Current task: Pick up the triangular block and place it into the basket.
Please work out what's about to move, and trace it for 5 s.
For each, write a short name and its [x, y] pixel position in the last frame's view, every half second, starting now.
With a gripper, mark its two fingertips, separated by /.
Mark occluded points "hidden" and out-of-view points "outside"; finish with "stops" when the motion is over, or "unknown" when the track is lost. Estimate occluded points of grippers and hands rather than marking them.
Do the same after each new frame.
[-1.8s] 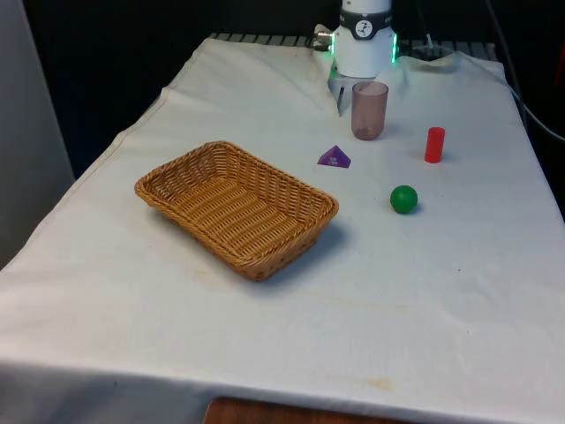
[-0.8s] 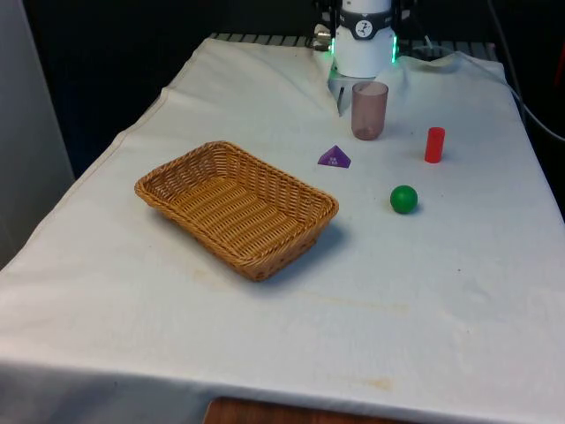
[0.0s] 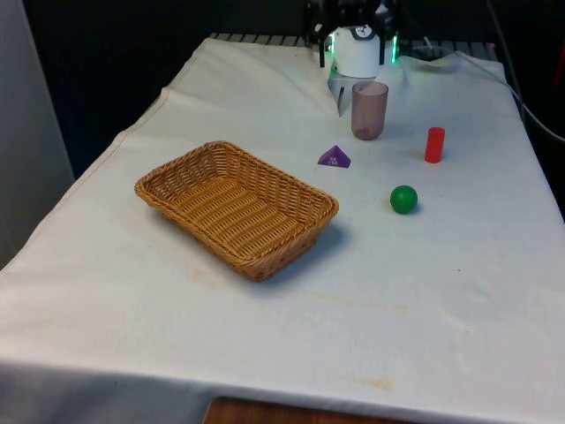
black two-finger gripper: [322, 66]/[381, 64] [320, 82]/[379, 78] [319, 101]/[374, 94] [318, 119]/[369, 110] [314, 131]/[362, 119] [312, 136]/[356, 121] [311, 146]/[351, 130] [310, 156]/[346, 139] [309, 163]/[342, 146] [311, 160]/[342, 143] [313, 158]/[343, 140]

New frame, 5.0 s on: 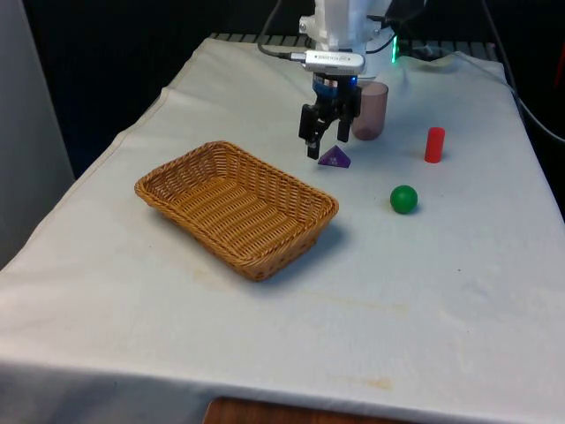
purple triangular block: [335, 158] [335, 158] [335, 158] [334, 158] [334, 157] [336, 145] [334, 128] [330, 118] [324, 114] [318, 114] [310, 120]
black two-finger gripper: [313, 158]/[343, 140] [320, 161]/[346, 142] [320, 162]/[345, 143] [324, 163]/[343, 149] [329, 161]/[339, 153] [331, 149]/[341, 141] [328, 132]/[340, 125] [323, 121]/[336, 114] [317, 117]/[331, 111] [310, 117]/[325, 112] [301, 123]/[318, 117]

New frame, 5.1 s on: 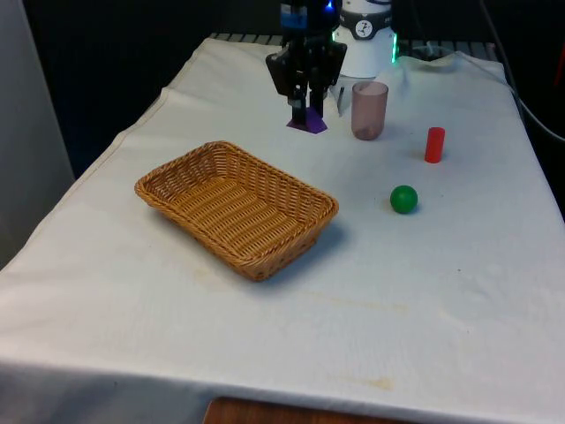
purple triangular block: [308, 121] [298, 125] [288, 132] [278, 144] [267, 159] [246, 172] [227, 187] [217, 198] [208, 202] [204, 212] [204, 215]
black two-finger gripper: [299, 124]/[316, 118] [289, 128]/[307, 123] [277, 134]/[297, 130] [266, 147]/[286, 143] [254, 162]/[275, 157] [234, 174]/[255, 170] [214, 189]/[236, 185] [204, 199]/[238, 195] [195, 197]/[249, 190] [195, 193]/[254, 184] [194, 170]/[257, 163]

